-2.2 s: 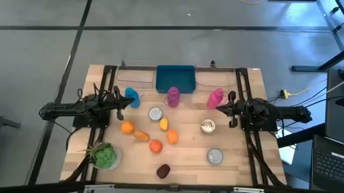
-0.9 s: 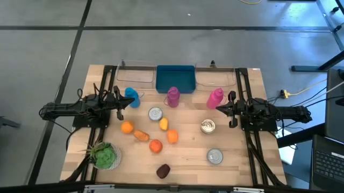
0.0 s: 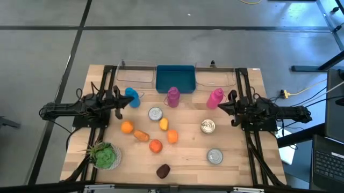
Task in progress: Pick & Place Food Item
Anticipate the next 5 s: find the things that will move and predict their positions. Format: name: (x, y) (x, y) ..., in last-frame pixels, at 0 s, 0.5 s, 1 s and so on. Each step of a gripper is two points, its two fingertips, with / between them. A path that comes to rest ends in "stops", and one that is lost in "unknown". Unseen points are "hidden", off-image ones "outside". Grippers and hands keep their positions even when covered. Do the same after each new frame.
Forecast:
robot's left gripper: (135, 98)/(135, 98) (135, 101)/(135, 103) (138, 99)/(138, 104) (141, 98)/(141, 104) (142, 102)/(141, 107) stops
robot's right gripper: (218, 105)/(218, 105) (220, 103)/(220, 102) (215, 110)/(213, 100) (208, 95)/(212, 84) (213, 91)/(219, 85) (214, 95)/(219, 90) (217, 95)/(222, 90) (218, 94)/(223, 90) (218, 91)/(224, 88) (216, 92)/(222, 88) (218, 91)/(221, 89)

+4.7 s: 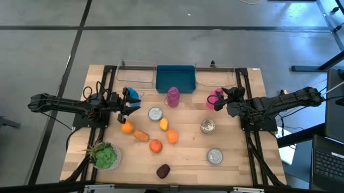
bright pink bottle: (215, 99) (215, 98) (214, 98) (209, 100) (211, 94) (220, 85) (217, 80) (192, 87) (185, 94) (182, 103) (180, 104)
robot's left gripper: (142, 102)/(142, 107) (142, 102)/(142, 107) (142, 102)/(142, 107) (142, 102)/(142, 107) (142, 102)/(142, 107) (142, 102)/(142, 107) (143, 99)/(143, 104) (152, 93)/(153, 99) (165, 90)/(166, 100) (177, 93)/(176, 104) (182, 95)/(182, 106)
robot's right gripper: (216, 92)/(222, 89) (218, 90)/(220, 90) (218, 91)/(219, 90) (212, 92)/(214, 91) (215, 86)/(217, 84) (224, 77)/(225, 75) (217, 74)/(219, 72) (194, 81)/(194, 79) (188, 88)/(189, 86) (184, 96)/(184, 94) (182, 98)/(182, 96)

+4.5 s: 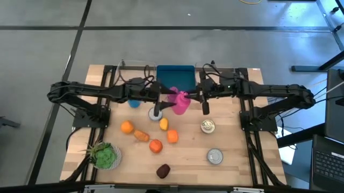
bright pink bottle: (182, 103) (180, 104) (179, 105) (178, 106) (178, 106) (178, 105) (178, 104) (175, 101) (162, 87) (153, 73) (149, 65)
robot's left gripper: (177, 93)/(176, 104) (182, 95)/(182, 106) (183, 94)/(182, 104) (182, 93)/(182, 103) (182, 95)/(182, 101) (182, 94)/(182, 101) (182, 94)/(182, 101) (180, 92)/(180, 99) (162, 76)/(164, 82) (151, 61)/(154, 66) (144, 52)/(148, 56)
robot's right gripper: (184, 96)/(184, 94) (182, 98)/(182, 96) (181, 99)/(181, 96) (181, 99)/(180, 97) (181, 99)/(181, 97) (181, 100)/(180, 96) (181, 101)/(180, 93) (191, 90)/(192, 81) (197, 90)/(198, 82) (201, 92)/(203, 85) (205, 96)/(206, 89)

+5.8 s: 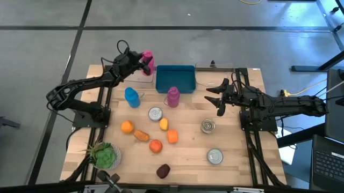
robot's left gripper: (146, 53)/(150, 56) (143, 56)/(147, 59) (142, 57)/(146, 60) (144, 56)/(148, 59) (144, 57)/(148, 60) (144, 57)/(149, 61) (144, 57)/(150, 61) (139, 50)/(145, 55) (136, 60)/(141, 68) (130, 75)/(134, 83) (127, 79)/(132, 86)
robot's right gripper: (204, 97)/(206, 90) (204, 97)/(206, 90) (204, 97)/(206, 90) (204, 97)/(206, 90) (204, 97)/(206, 90) (204, 97)/(206, 90) (204, 97)/(206, 90) (204, 97)/(206, 90) (205, 97)/(206, 90) (201, 104)/(200, 96) (194, 110)/(193, 103)

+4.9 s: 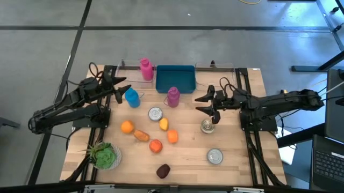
blue bottle: (132, 98) (132, 98) (132, 98) (132, 98) (132, 98) (132, 98) (132, 98) (134, 96) (130, 85) (128, 74) (130, 67)
robot's left gripper: (128, 79)/(133, 85) (131, 83)/(136, 91) (130, 84)/(135, 92) (130, 84)/(135, 91) (131, 87)/(134, 92) (131, 88)/(133, 90) (132, 88)/(133, 89) (133, 86)/(134, 87) (128, 76)/(128, 77) (127, 62)/(128, 63) (129, 54)/(130, 55)
robot's right gripper: (195, 108)/(194, 101) (189, 112)/(189, 104) stops

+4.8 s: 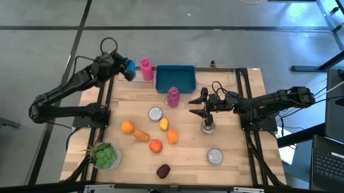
robot's left gripper: (128, 58)/(129, 59) (130, 51)/(131, 52) (130, 50)/(131, 50) (129, 52)/(130, 52) (129, 53)/(130, 53) (129, 54)/(130, 54) (130, 54)/(132, 55) (129, 53)/(132, 54) (130, 51)/(135, 53) (132, 49)/(136, 52) (142, 65)/(142, 70)

